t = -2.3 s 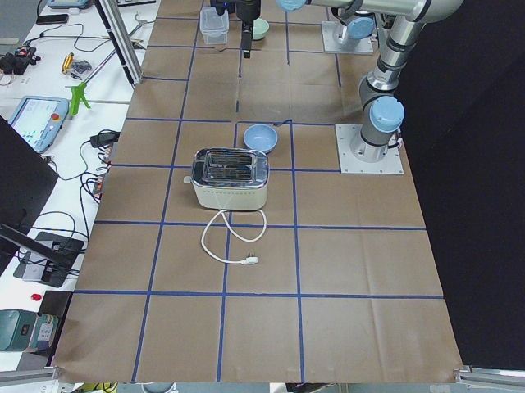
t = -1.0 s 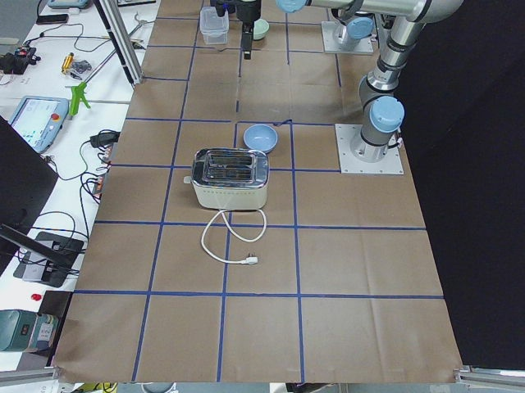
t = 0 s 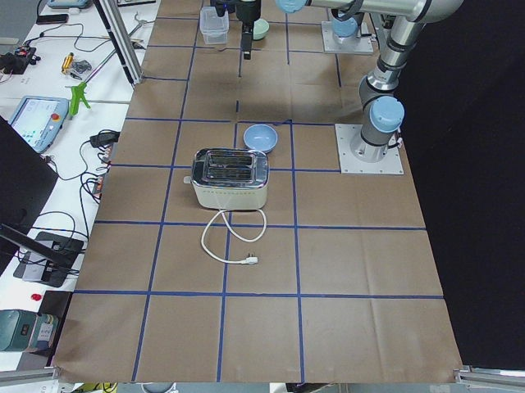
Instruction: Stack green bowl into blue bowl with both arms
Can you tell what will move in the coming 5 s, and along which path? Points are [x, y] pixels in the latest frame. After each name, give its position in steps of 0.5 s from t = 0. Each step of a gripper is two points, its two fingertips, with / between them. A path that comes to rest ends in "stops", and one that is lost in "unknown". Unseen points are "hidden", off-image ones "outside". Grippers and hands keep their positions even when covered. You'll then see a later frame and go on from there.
blue bowl: [260, 138] [260, 138] [260, 138] [260, 138] [260, 138] [260, 138] [257, 133] [251, 120] [244, 106] [237, 85] [235, 76]
right gripper: [248, 60]/[248, 56] [247, 65]/[247, 61] [248, 77]/[247, 72] [250, 106]/[250, 100] [254, 126]/[253, 119] [257, 133]/[256, 126] [256, 128]/[255, 122] [249, 112]/[249, 108] [243, 97]/[243, 94] [238, 76]/[238, 74] [236, 67]/[236, 64]

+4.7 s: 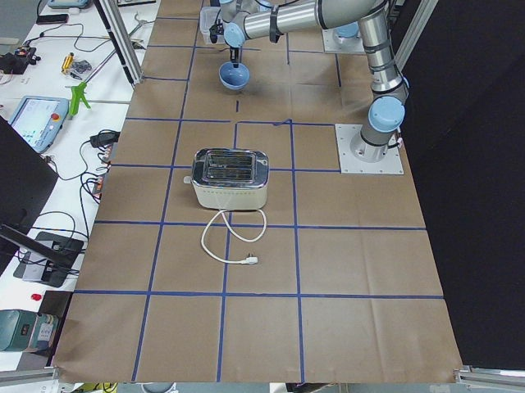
green bowl: hidden hidden hidden hidden hidden [238, 29] [238, 46] [237, 62] [237, 68] stops
right gripper: [235, 67]/[235, 65] [237, 66]/[237, 63] [238, 65]/[238, 61] [243, 63]/[243, 58] [251, 59]/[251, 54] [254, 58]/[253, 53] [250, 59]/[250, 54] stops
left gripper: outside outside outside outside outside [239, 20]/[239, 18] [239, 37]/[239, 35] [239, 53]/[239, 50] [238, 54]/[238, 50] [235, 46]/[235, 42] [232, 40]/[232, 36]

